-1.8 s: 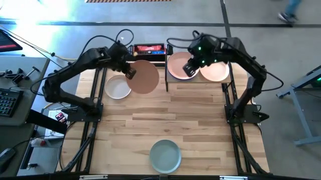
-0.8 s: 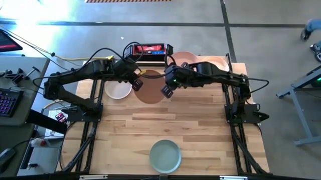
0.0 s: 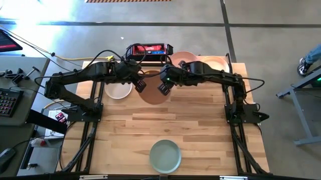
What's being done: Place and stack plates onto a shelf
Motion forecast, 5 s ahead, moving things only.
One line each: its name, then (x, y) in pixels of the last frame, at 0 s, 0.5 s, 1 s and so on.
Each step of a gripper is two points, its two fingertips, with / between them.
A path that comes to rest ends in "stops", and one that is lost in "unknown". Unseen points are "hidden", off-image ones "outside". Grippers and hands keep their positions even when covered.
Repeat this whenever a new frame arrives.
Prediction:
terracotta plate: (154, 87) (156, 87) (157, 89) (167, 81) (179, 70) (191, 60) (200, 57) (205, 55) (209, 60) (213, 67) (218, 67)
robot's left gripper: (142, 76)/(142, 76) (143, 75)/(144, 75) (144, 76)/(145, 77) (144, 77)/(146, 79) (145, 67)/(147, 70) (142, 62)/(145, 65) (140, 58)/(143, 61) stops
robot's right gripper: (165, 79)/(168, 76) (168, 78)/(168, 78) (168, 78)/(168, 78) (170, 78)/(170, 78) (181, 68)/(181, 68) (202, 48)/(202, 48) (216, 53)/(216, 53) (220, 53)/(220, 53) (220, 57)/(220, 57) (231, 68)/(231, 68) (237, 69)/(237, 69)

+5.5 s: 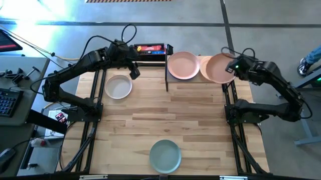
terracotta plate: (222, 68) (221, 68) (216, 65) (213, 64) (212, 66) stops
robot's left gripper: (140, 58)/(142, 63) (137, 58)/(139, 63) (135, 56)/(137, 60) (134, 54)/(136, 58) (133, 53)/(135, 58) (133, 53)/(135, 58) (133, 53)/(135, 57) (133, 54)/(135, 57) (133, 54)/(135, 58) (128, 61)/(130, 65) (122, 75)/(125, 78)
robot's right gripper: (237, 72)/(237, 72) (236, 74)/(236, 74) (230, 71)/(230, 71) (225, 71)/(225, 71) (224, 73)/(224, 73) (223, 72)/(226, 74) (221, 75)/(225, 77) (222, 77)/(226, 79) (221, 76)/(226, 78) (207, 84)/(211, 85) (193, 102)/(197, 101)

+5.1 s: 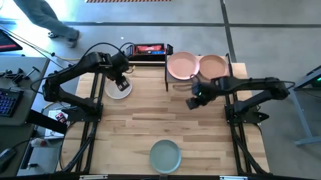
green plate: (165, 156) (165, 156) (165, 156) (165, 156) (165, 156) (167, 155) (171, 148) (181, 123) (197, 85) (209, 74) (221, 64)
robot's left gripper: (121, 77)/(124, 80) (122, 82)/(124, 85) (122, 82)/(124, 86) (124, 81)/(126, 85) (126, 81)/(128, 84) (127, 80)/(128, 84) (127, 80)/(128, 84) (127, 80)/(128, 84) (127, 80)/(129, 84) (129, 78)/(130, 82) (129, 78)/(130, 82)
robot's right gripper: (190, 106)/(194, 105) (178, 133)/(181, 131) (176, 143)/(179, 140) (176, 148)/(178, 144) (176, 147)/(177, 145) (177, 145)/(177, 145) (182, 137)/(182, 137) (192, 115)/(192, 115) (217, 81)/(217, 81) (239, 69)/(239, 69) (232, 74)/(232, 74)

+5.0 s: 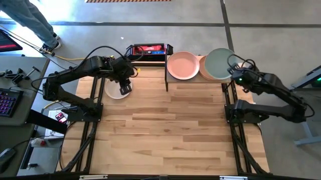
green plate: (221, 64) (217, 63) (214, 63) stops
robot's left gripper: (129, 78)/(130, 82) (129, 78)/(130, 82) (129, 78)/(130, 82) (129, 78)/(130, 82) (129, 78)/(130, 82) (129, 78)/(130, 82) (129, 78)/(130, 82) (129, 78)/(130, 82) (129, 78)/(130, 82) (127, 80)/(128, 84) (122, 90)/(124, 93)
robot's right gripper: (232, 74)/(232, 74) (227, 73)/(227, 73) (224, 74)/(224, 74) (223, 74)/(223, 74) (223, 74)/(223, 74) (221, 73)/(223, 76) (220, 73)/(222, 75) (219, 76)/(221, 78) (219, 78)/(221, 80) (208, 82)/(211, 84) (194, 90)/(196, 90)

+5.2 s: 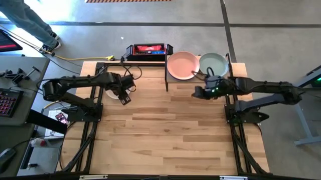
off-white plate: (118, 87) (118, 87) (117, 87) (117, 87) (119, 87) (119, 87) (119, 87) (121, 89) (126, 90) (136, 88) (143, 86)
robot's left gripper: (122, 92)/(124, 95) (122, 95)/(124, 98) (123, 97)/(126, 100) (123, 99)/(125, 102) (125, 95)/(127, 97) (125, 94)/(127, 96) (124, 95)/(126, 97) (124, 99)/(124, 99) (125, 104)/(125, 104) (134, 102)/(134, 102) (136, 100)/(136, 100)
robot's right gripper: (192, 95)/(194, 95) (189, 101)/(191, 101) (189, 100)/(191, 100) (189, 100)/(191, 100) (189, 100)/(191, 100) (189, 100)/(191, 100) (189, 100)/(191, 100) (187, 100)/(189, 100) (181, 95)/(182, 95) (179, 84)/(180, 84) (169, 84)/(170, 82)

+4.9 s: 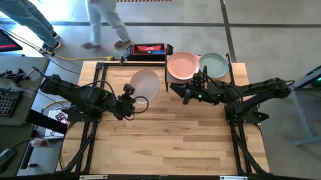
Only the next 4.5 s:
off-white plate: (144, 86) (140, 87) (141, 88) (142, 88) (143, 87) (143, 85) (143, 86) (151, 82) (174, 69) (196, 62)
robot's left gripper: (136, 100)/(136, 100) (131, 100)/(131, 100) (132, 102)/(132, 102) (134, 101)/(134, 101) (137, 98)/(137, 98) (138, 98)/(138, 98) (138, 99)/(138, 101) (138, 90)/(137, 95) (132, 82)/(133, 86) (130, 81)/(131, 86)
robot's right gripper: (171, 86)/(172, 84) (163, 77)/(165, 76) (157, 82)/(160, 81) (159, 85)/(162, 84) (159, 85)/(162, 84) (160, 84)/(160, 84) (160, 84)/(160, 84) (167, 80)/(167, 80) (188, 69)/(188, 69) (212, 66)/(212, 66)

